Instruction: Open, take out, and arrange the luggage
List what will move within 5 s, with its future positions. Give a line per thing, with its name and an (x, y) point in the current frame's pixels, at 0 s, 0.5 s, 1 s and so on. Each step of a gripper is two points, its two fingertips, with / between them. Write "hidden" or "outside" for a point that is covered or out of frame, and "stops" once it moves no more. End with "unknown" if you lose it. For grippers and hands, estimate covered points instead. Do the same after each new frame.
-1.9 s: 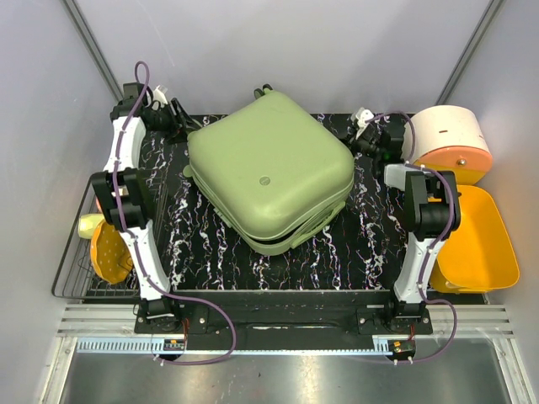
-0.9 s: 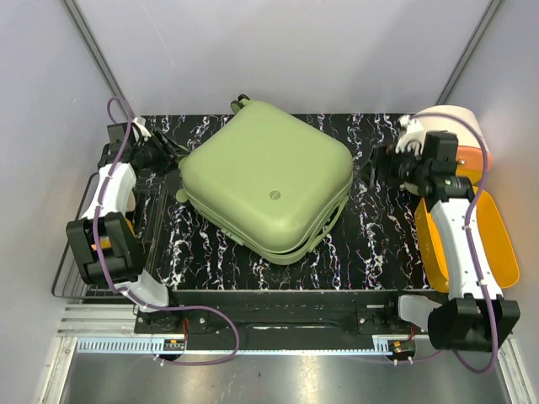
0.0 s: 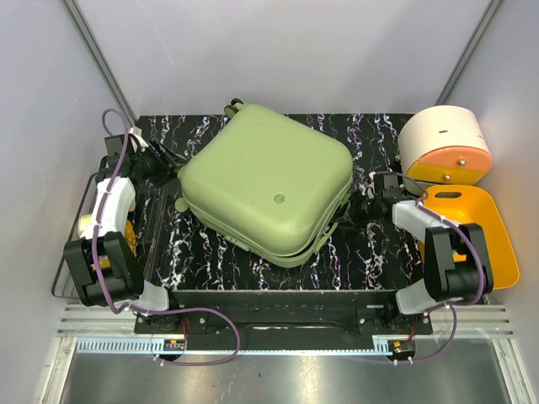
green hard-shell suitcase: (264, 183) (258, 164) (257, 159) (256, 155) (256, 155) (258, 153) (261, 149) (261, 136) (253, 116) (251, 112) (247, 110)
dark grey dotted garment: hidden hidden hidden hidden hidden hidden (264, 157) (267, 151) (274, 145) (271, 147) (264, 150)
red garment: hidden hidden hidden hidden hidden hidden (270, 169) (277, 163) (279, 157) (276, 159) (270, 162)
left gripper: (188, 161)/(176, 174) (183, 163)/(173, 180) (175, 161)/(168, 178) (171, 159)/(167, 175) (187, 153)/(183, 173) (191, 141)/(186, 161) (192, 127)/(184, 145) (190, 121)/(180, 140) (196, 161)/(181, 178) (203, 183)/(186, 196) (204, 204)/(186, 213)
right gripper: (339, 216)/(348, 226) (335, 173)/(339, 182) (340, 143)/(344, 157) (342, 127)/(348, 145) (334, 178)/(346, 189) (320, 184)/(332, 194) (304, 177)/(314, 187) (279, 139)/(290, 152) (266, 80)/(276, 91) (268, 70)/(278, 83) (270, 62)/(281, 75)

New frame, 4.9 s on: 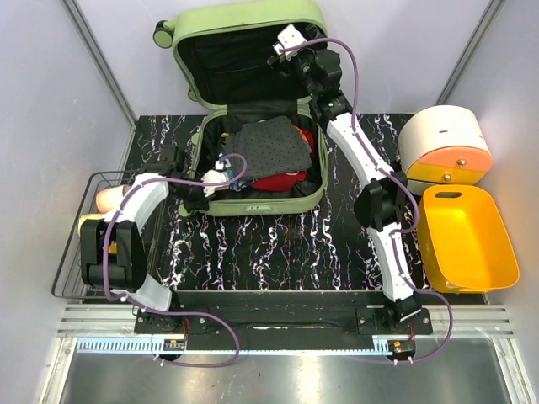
green hard-shell suitcase: (250, 109) (228, 114) (224, 115) stops
yellow plastic basket: (467, 239) (467, 239) (467, 239) (467, 239) (467, 239) (467, 239) (448, 243) (409, 238) (397, 236) (397, 237) (386, 234)
dark grey dotted garment: (268, 149) (245, 157) stops
blue and orange patterned shorts: (262, 157) (238, 163) stops
red garment: (274, 161) (251, 168) stops
left gripper: (208, 202)/(190, 211) (183, 216)/(164, 224) (178, 211)/(160, 223) (186, 206)/(168, 222) (207, 203)/(188, 222) (217, 202)/(196, 223) (217, 202)/(195, 224) (222, 179)/(205, 205) (226, 161)/(214, 189) (228, 156)/(216, 185) (227, 153)/(215, 182)
right gripper: (269, 61)/(280, 75) (273, 68)/(286, 83) (284, 92)/(296, 106) (319, 124)/(332, 142) (383, 172)/(394, 200) (414, 209)/(421, 231) (410, 239)/(417, 249) (379, 245)/(387, 252) (345, 255)/(361, 263) (337, 242)/(355, 254) (337, 235)/(351, 248)

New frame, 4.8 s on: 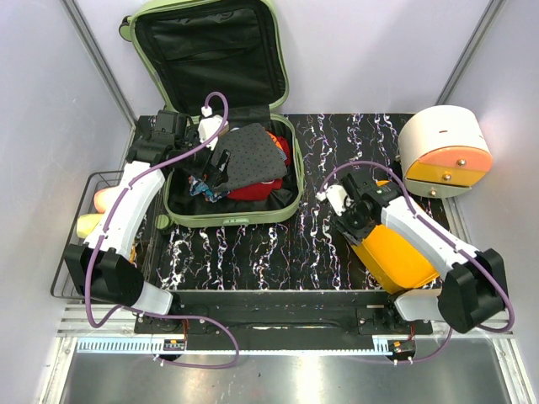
yellow plastic basket: (398, 237) (361, 235) (333, 249) (333, 254) (332, 255) (329, 257) (360, 228) (352, 207) (339, 192) stops
left gripper: (228, 154)/(216, 183) (226, 152)/(214, 181) (226, 161)/(213, 187) (223, 182)/(205, 197) (220, 186)/(206, 196) (217, 209)/(199, 219) (228, 202)/(212, 210) (232, 191)/(219, 200) (233, 180)/(224, 189) (233, 173)/(226, 183) (227, 163)/(217, 173)
right gripper: (338, 227)/(354, 243) (326, 250)/(338, 259) (295, 259)/(309, 267) (298, 235)/(317, 240) (322, 221)/(336, 224) (332, 220)/(340, 222) (378, 201)/(385, 202) (374, 184)/(386, 184) (353, 170)/(371, 173) (310, 171)/(325, 184) (260, 174)/(268, 189)

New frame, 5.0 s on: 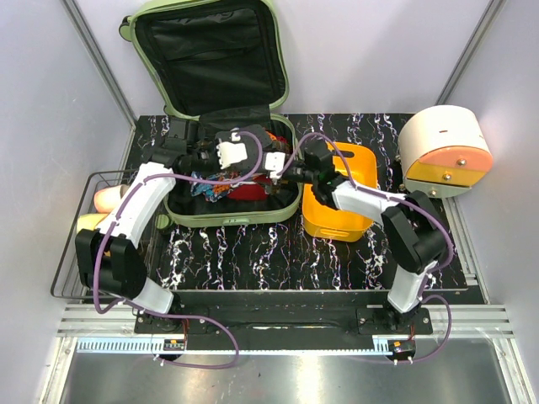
dark grey dotted garment: (246, 150) (245, 148) (246, 151) (271, 151) (297, 151) (322, 155) (335, 185) (340, 191) (345, 193) stops
left gripper: (227, 163)/(217, 173) (223, 158)/(216, 168) (206, 137)/(194, 150) (203, 139)/(192, 154) (202, 142)/(191, 159) (201, 145)/(190, 164) (205, 148)/(194, 169) (209, 154)/(198, 174) (213, 157)/(201, 176) (217, 161)/(205, 179) (226, 175)/(211, 189)
right gripper: (259, 174)/(268, 189) (245, 165)/(252, 174) (241, 142)/(246, 148) (272, 141)/(278, 147) (304, 140)/(309, 146) (334, 144)/(339, 150) (342, 167)/(350, 173) (348, 160)/(362, 167) (349, 188)/(365, 192) (332, 200)/(349, 205) (318, 180)/(334, 184)

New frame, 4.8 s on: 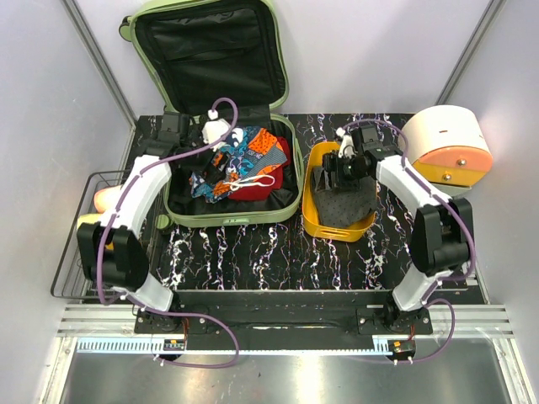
blue and orange patterned shorts: (237, 164) (237, 164) (237, 164) (239, 163) (237, 159) (234, 152) (236, 155) (238, 158) (238, 154) (234, 145) (307, 168)
left gripper: (224, 169)/(211, 183) (231, 187)/(212, 203) (235, 182)/(216, 199) (236, 175)/(223, 189) (228, 157)/(220, 166) (222, 144)/(215, 153) (230, 152)/(222, 162) (240, 163)/(231, 174) (236, 152)/(230, 159) (227, 134)/(222, 140) (287, 151)/(282, 158)
right gripper: (318, 189)/(334, 190) (318, 163)/(333, 171) (318, 163)/(332, 171) (317, 164)/(331, 172) (317, 165)/(331, 172) (316, 166)/(330, 173) (315, 167)/(330, 174) (315, 167)/(330, 175) (314, 168)/(329, 176) (317, 167)/(332, 175) (359, 155)/(371, 166)

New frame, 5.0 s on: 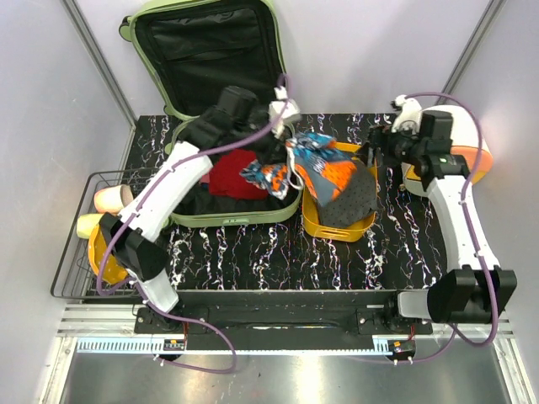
blue and orange patterned shorts: (305, 167) (338, 175) (355, 183) (351, 186) (345, 185) (345, 186) (344, 191) stops
red garment: (249, 169) (249, 169) (249, 169) (249, 169) (249, 169) (249, 169) (249, 169) (248, 169) (244, 165) (243, 154) (251, 136)
left gripper: (286, 150)/(280, 157) (317, 169)/(311, 176) (330, 183)/(320, 191) (302, 178)/(289, 184) (268, 159)/(250, 170) (252, 148)/(238, 161) (275, 151)/(263, 175) (290, 169)/(281, 181) (270, 162)/(264, 168) (250, 140)/(243, 145) (250, 124)/(243, 129)
right gripper: (357, 155)/(370, 166) (385, 156)/(398, 168) (392, 161)/(406, 172) (377, 179)/(392, 188) (351, 199)/(371, 204) (334, 175)/(349, 181) (330, 191)/(344, 195) (328, 174)/(342, 182) stops

